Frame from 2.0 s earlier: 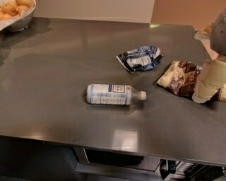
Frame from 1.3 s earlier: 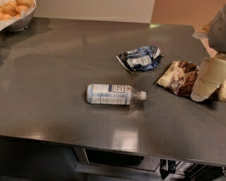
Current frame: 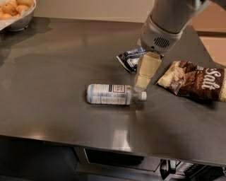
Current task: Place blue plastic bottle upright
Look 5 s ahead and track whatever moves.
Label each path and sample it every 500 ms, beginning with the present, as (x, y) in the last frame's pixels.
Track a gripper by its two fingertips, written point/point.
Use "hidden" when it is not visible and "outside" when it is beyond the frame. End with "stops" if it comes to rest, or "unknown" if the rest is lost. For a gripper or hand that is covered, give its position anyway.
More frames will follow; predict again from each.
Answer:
clear plastic bottle with blue label: (114, 94) (114, 94) (114, 94) (114, 94) (114, 94) (114, 94) (114, 94) (114, 94) (113, 90) (112, 84) (111, 78)
robot gripper with beige fingers: (138, 90)/(139, 43) (131, 95)/(133, 51) (125, 101)/(127, 58) (123, 106)/(124, 65) (121, 111)/(122, 71) (120, 113)/(120, 75) (119, 112)/(119, 78) (119, 105)/(118, 84) (120, 98)/(116, 81) (122, 91)/(112, 74) (124, 84)/(109, 67)

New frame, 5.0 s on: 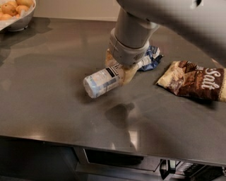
clear plastic bottle with blue label: (111, 78) (111, 76) (111, 76) (111, 72) (109, 69) (105, 66) (102, 63) (102, 60) (102, 58) (103, 56) (102, 54)
robot gripper with beige fingers: (124, 84)/(109, 67) (124, 82)/(108, 66) (124, 81)/(107, 65) (123, 78)/(106, 62) (121, 72)/(102, 59) (117, 67)/(97, 57) (114, 61)/(92, 54) (113, 59)/(91, 56) (113, 57)/(91, 56) (112, 55)/(91, 55) (108, 49)/(91, 53)

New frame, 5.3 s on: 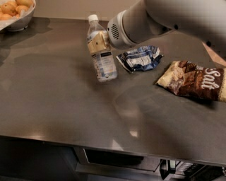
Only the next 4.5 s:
clear plastic bottle with blue label: (102, 52) (100, 52) (100, 53) (99, 53) (100, 53) (101, 54) (103, 54) (106, 58) (108, 62) (109, 63)
robot gripper with beige fingers: (106, 46)/(90, 52) (103, 44)/(90, 53) (99, 44)/(90, 56) (98, 44)/(89, 56) (99, 44)/(90, 57) (101, 45)/(93, 58) (103, 46)/(95, 59) (107, 51)/(99, 63) (110, 54)/(102, 66) (111, 56)/(103, 68)

